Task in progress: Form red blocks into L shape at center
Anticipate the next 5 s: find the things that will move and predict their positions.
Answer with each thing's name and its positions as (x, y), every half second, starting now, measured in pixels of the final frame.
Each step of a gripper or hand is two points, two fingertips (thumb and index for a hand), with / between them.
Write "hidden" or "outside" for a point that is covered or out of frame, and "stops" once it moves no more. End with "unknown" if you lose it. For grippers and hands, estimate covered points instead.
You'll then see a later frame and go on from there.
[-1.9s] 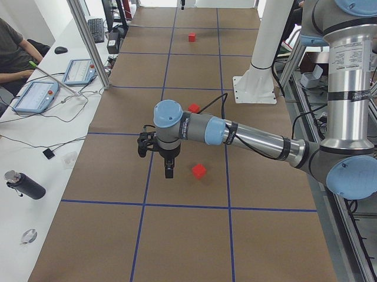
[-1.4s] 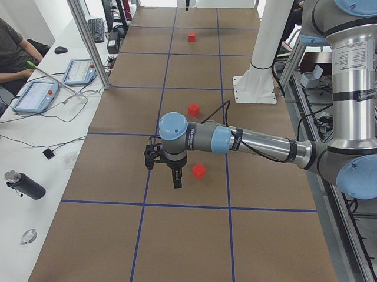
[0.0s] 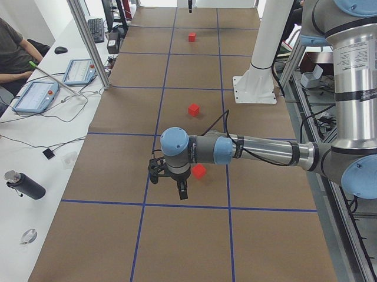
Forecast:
red block: (192, 37) (192, 37) (192, 37) (192, 37) (192, 37) (192, 38) (191, 44) (191, 58) (191, 71) (190, 76) (190, 82)
robot's left gripper: (184, 195)/(182, 175) (184, 195)/(182, 175) (185, 195)/(183, 175) (185, 195)/(183, 174) (185, 194)/(183, 174) (184, 193)/(182, 172) (185, 191)/(184, 170) (186, 182)/(185, 161) (187, 170)/(186, 150) stops
robot's right gripper: (191, 14)/(191, 9) (191, 16)/(190, 12) (189, 28)/(189, 23) (190, 35)/(191, 30) (191, 39)/(193, 34) (192, 40)/(193, 35) (189, 44)/(190, 41) (187, 60)/(188, 57) (192, 75)/(193, 72) (190, 83)/(192, 79) (190, 85)/(191, 81)

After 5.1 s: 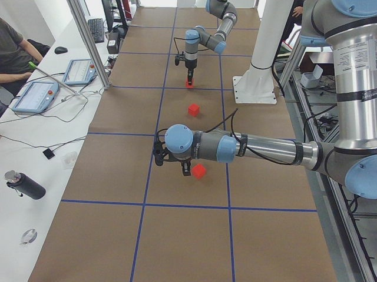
robot's left gripper: (187, 169)/(185, 149) (187, 169)/(185, 149) (187, 168)/(185, 148) (182, 152)/(178, 133) (184, 123)/(180, 109) (195, 109)/(187, 98) (199, 111)/(189, 103) (198, 112)/(189, 104) (198, 112)/(189, 104) (198, 114)/(189, 107) (195, 109)/(189, 104)
robot's right gripper: (190, 86)/(190, 81) (189, 88)/(189, 83) (189, 88)/(189, 84) (188, 87)/(189, 80) (181, 68)/(183, 62) (180, 57)/(182, 51) stops

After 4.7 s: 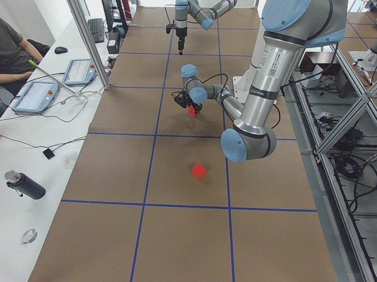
red block: (193, 109) (188, 100) (183, 91) (179, 84) (178, 84) (178, 84) (180, 84) stops
robot's left gripper: (197, 113)/(189, 108) (192, 103)/(188, 97) (184, 91)/(185, 85) (176, 86)/(178, 81) (175, 86)/(176, 81) (176, 87)/(178, 82) (179, 87)/(180, 82) stops

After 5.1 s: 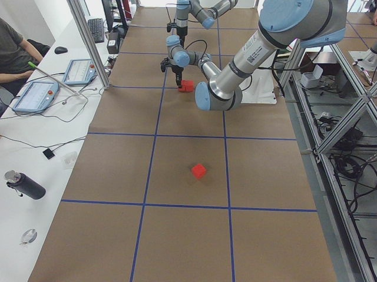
hand on the left: (32, 71)/(32, 73) (32, 71)/(32, 73) (32, 71)/(32, 73) (32, 71)/(32, 73) (32, 71)/(32, 73) (32, 71)/(32, 73) (32, 71)/(32, 73) (31, 68)/(33, 71) (30, 64)/(33, 68) (30, 60)/(34, 64) (31, 57)/(36, 61)
robot's left gripper: (180, 88)/(181, 83) (180, 89)/(181, 80) (177, 86)/(178, 77) (179, 109)/(183, 98) (176, 145)/(186, 134) (184, 167)/(196, 156) (188, 172)/(198, 159) (188, 171)/(198, 158) (190, 172)/(200, 160) (191, 173)/(201, 161) (192, 172)/(198, 165)

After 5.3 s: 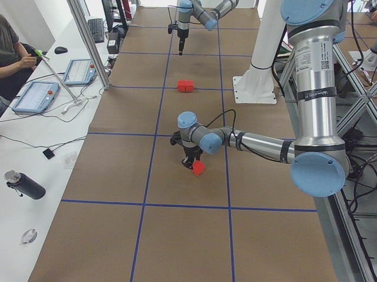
red block: (198, 168) (192, 142) (188, 126) (184, 110) (180, 99) (175, 94) (174, 92) (175, 92) (178, 91) stops
hand on the left: (32, 56)/(37, 59) (28, 77)/(28, 80) outside outside outside outside outside outside outside outside outside
hand on the right: outside (43, 54)/(45, 55) (46, 44)/(48, 45) (50, 32)/(52, 34) (52, 25)/(54, 28) outside outside outside outside outside outside
robot's left gripper: (191, 168)/(198, 161) (187, 145)/(190, 138) (187, 122)/(183, 115) (185, 109)/(178, 105) (182, 98)/(174, 98) (178, 93)/(170, 94) (176, 93)/(168, 94) (180, 92)/(172, 93) (182, 92)/(174, 93) stops
robot's right gripper: (181, 56)/(182, 50) (181, 55)/(182, 49) (181, 53)/(182, 47) (179, 49)/(181, 43) (178, 42)/(181, 37) (179, 39)/(181, 34) stops

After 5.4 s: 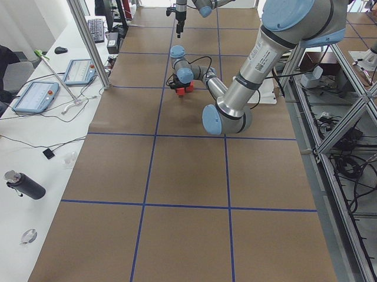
hand on the left: outside outside outside outside outside outside outside (23, 64)/(20, 68) (27, 65)/(26, 68) (31, 66)/(31, 69) (34, 66)/(35, 69)
hand on the right: outside outside outside outside outside outside outside (49, 22)/(52, 24) (43, 38)/(47, 40) (37, 54)/(41, 55) (33, 65)/(37, 66)

